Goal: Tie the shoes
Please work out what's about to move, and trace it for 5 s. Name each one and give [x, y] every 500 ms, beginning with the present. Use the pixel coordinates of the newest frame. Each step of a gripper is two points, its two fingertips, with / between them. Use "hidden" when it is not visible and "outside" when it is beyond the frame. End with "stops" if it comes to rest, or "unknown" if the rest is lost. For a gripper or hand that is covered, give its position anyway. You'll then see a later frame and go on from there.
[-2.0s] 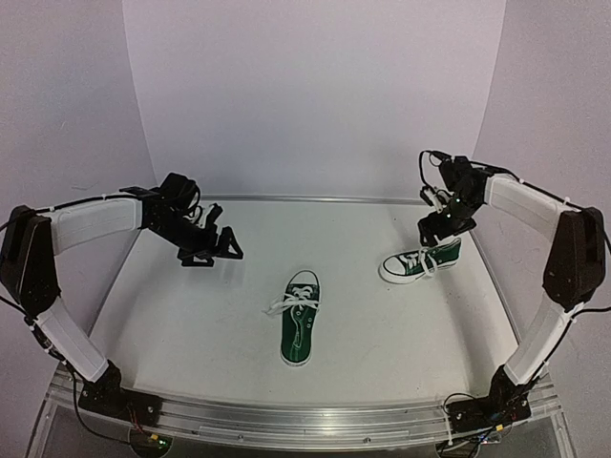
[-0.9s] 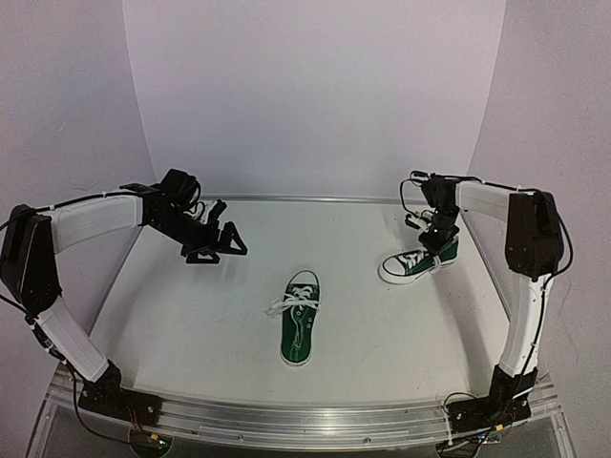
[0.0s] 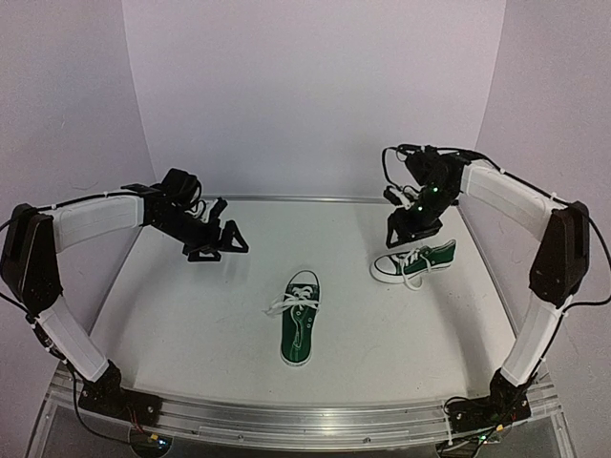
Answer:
green sneaker with white laces: [413, 263] [413, 263] [413, 263] [408, 266] [364, 296] [348, 305] [328, 302] [259, 311] [299, 302] [332, 291] [347, 280]
green sneaker with white laces: [300, 318] [300, 318] [300, 318] [300, 318] [299, 318] [300, 318] [280, 321] [227, 328] [218, 330] stops
white shoelace: [411, 266] [411, 266] [411, 266] [400, 267] [358, 291] [342, 297] [321, 292] [252, 300] [292, 292] [325, 283] [337, 274]
left gripper: [248, 251]/[221, 259] [250, 249]/[222, 258] [251, 246]/[223, 255] [251, 245]/[223, 255] [248, 244]/[221, 255] [245, 243]/[217, 254] [240, 238]/[211, 250] [234, 230]/[204, 243] [239, 239]/[211, 250] [262, 260]/[243, 268] [304, 293]/[300, 298]
right gripper: [387, 247]/[401, 243] [407, 253]/[416, 251] [414, 257]/[420, 257] [410, 260]/[414, 262] [366, 289]/[369, 291] [349, 297]/[353, 300] [328, 292]/[332, 295] [257, 303]/[261, 307] [301, 293]/[304, 297] [336, 281]/[339, 285] [350, 269]/[353, 273]

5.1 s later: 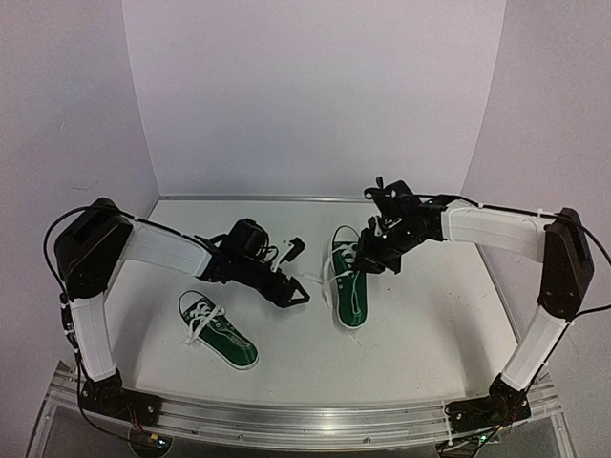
green sneaker with white laces: [349, 279] [358, 283] [368, 283] [369, 283] [370, 281] [342, 293] [327, 302] stops
white shoelace: [339, 273] [346, 274] [354, 274] [355, 273] [356, 270] [326, 286] [308, 295] stops
left gripper: [309, 298]/[307, 302] [338, 304]/[336, 308] [351, 297]/[349, 300] [350, 299]/[349, 302] [351, 280]/[349, 283] [325, 293]/[322, 296] [303, 305]/[300, 308] [274, 308]/[271, 311] [266, 311]/[263, 314] [285, 308]/[282, 311] [301, 280]/[299, 283]
right gripper: [352, 267]/[355, 271] [361, 270]/[364, 274] [370, 269]/[373, 272] [372, 269]/[375, 273] [374, 266]/[377, 269] [348, 280]/[350, 284] [335, 272]/[344, 281] [339, 266]/[354, 277] [342, 274]/[359, 283] [344, 276]/[362, 285] [350, 275]/[367, 284]

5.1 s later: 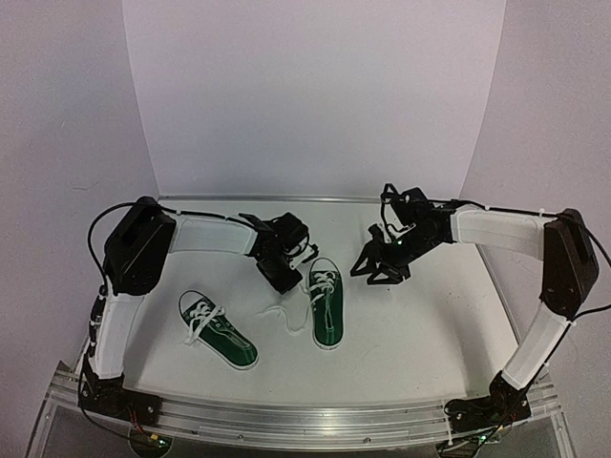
white shoelace: [306, 299] [301, 297] [299, 299] [299, 298] [303, 293] [308, 287] [311, 285] [311, 285] [312, 286] [316, 287] [320, 288]
left gripper: [303, 277]/[301, 280] [283, 288]/[280, 291] [276, 299]/[273, 301] [268, 303]/[265, 306] [286, 274]/[284, 277] [312, 239]/[311, 243] [318, 234]/[316, 238] [321, 233]/[319, 237] [308, 240]/[306, 244] [269, 268]/[267, 272] [252, 301]/[249, 303]
right gripper: [350, 275]/[368, 283] [350, 269]/[367, 278] [348, 261]/[365, 269] [346, 255]/[363, 264] [340, 244]/[356, 253] [332, 230]/[343, 238] [327, 226]/[335, 234] [322, 228]/[328, 235] [326, 231]/[328, 235] [346, 233]/[348, 237] [365, 235]/[367, 239]

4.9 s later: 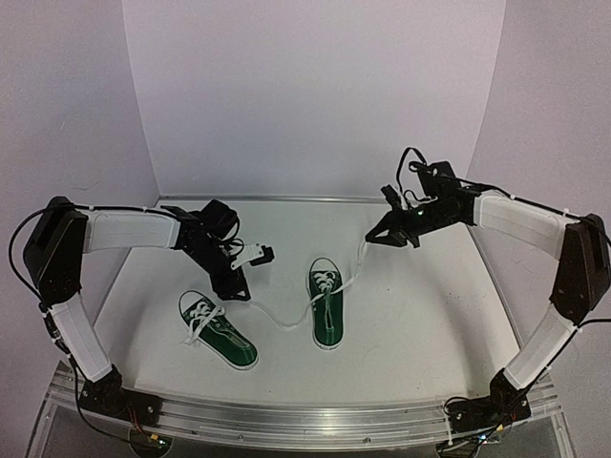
white shoelace: [320, 289] [321, 286] [318, 284] [304, 291] [306, 296] [305, 298] [303, 300] [303, 301] [303, 299] [302, 292] [303, 285]
left gripper: [250, 298]/[247, 301] [260, 310]/[257, 313] [264, 313]/[261, 317] [265, 333]/[262, 336] [277, 325]/[275, 329] [288, 311]/[285, 315] [291, 311]/[289, 315] [292, 310]/[289, 314] [293, 306]/[291, 310] [298, 281]/[295, 285] [306, 253]/[303, 256]
right gripper: [366, 238]/[368, 241] [361, 224]/[363, 227] [335, 218]/[338, 222] [272, 249]/[282, 254] [305, 251]/[314, 256] [311, 268]/[322, 271] [312, 283]/[322, 286] [309, 275]/[319, 277] [312, 282]/[321, 283] [316, 283]/[322, 283] [318, 277]/[324, 277]

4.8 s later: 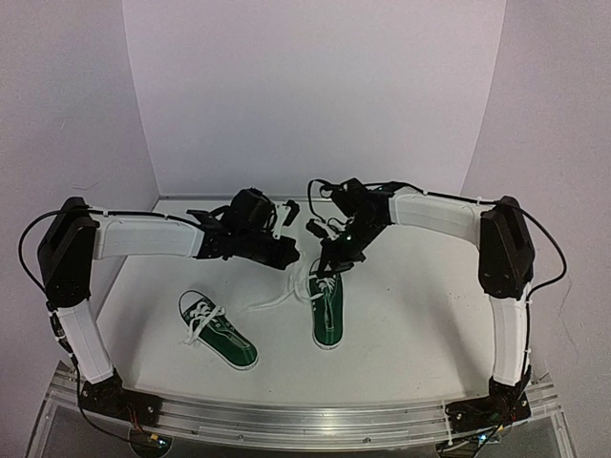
white shoelace: [302, 285] [306, 285] [309, 288] [312, 291] [316, 293] stops
left gripper: [301, 254]/[298, 258] [316, 250]/[314, 254] [323, 260]/[320, 266] [327, 275]/[321, 283] [327, 287]/[322, 296] [330, 283]/[323, 292] [332, 280]/[325, 289] [332, 280]/[325, 288] [333, 278]/[325, 286] [326, 274]/[316, 283] [298, 272]/[287, 280]
right gripper: [317, 277]/[324, 277] [319, 279]/[326, 279] [323, 278]/[329, 278] [327, 276]/[332, 277] [327, 277]/[338, 276] [326, 282]/[337, 284] [324, 288]/[334, 292] [320, 294]/[329, 298] [321, 294]/[330, 298] [326, 293]/[333, 297] [332, 295]/[335, 299]

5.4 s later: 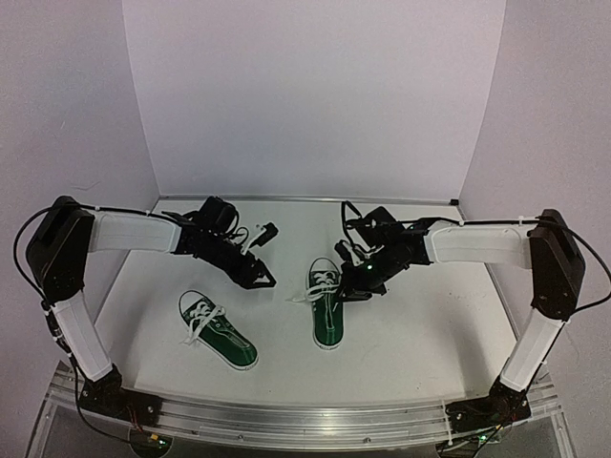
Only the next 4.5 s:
green sneaker with white laces: [326, 303] [326, 303] [326, 303] [326, 303] [321, 305] [316, 307] [318, 309] [321, 311] [324, 323] [325, 329]
white shoelace: [318, 289] [317, 287] [316, 284] [316, 282] [318, 286] [320, 290] [320, 295] [320, 300] [320, 313] [324, 307]
left gripper: [276, 282]/[274, 286] [268, 278]/[266, 281] [260, 273]/[257, 277] [241, 273]/[238, 277] [268, 290]/[265, 294] [300, 309]/[297, 313] [303, 317]/[300, 321] [306, 324]/[303, 328] [307, 344]/[305, 348] [281, 301]/[278, 304]
right gripper: [333, 299]/[336, 302] [345, 299]/[348, 303] [357, 300]/[360, 304] [379, 299]/[381, 303] [358, 307]/[361, 311] [333, 316]/[336, 319] [335, 321]/[338, 325] [336, 327]/[339, 331] [340, 345]/[343, 349] [378, 308]/[380, 311]

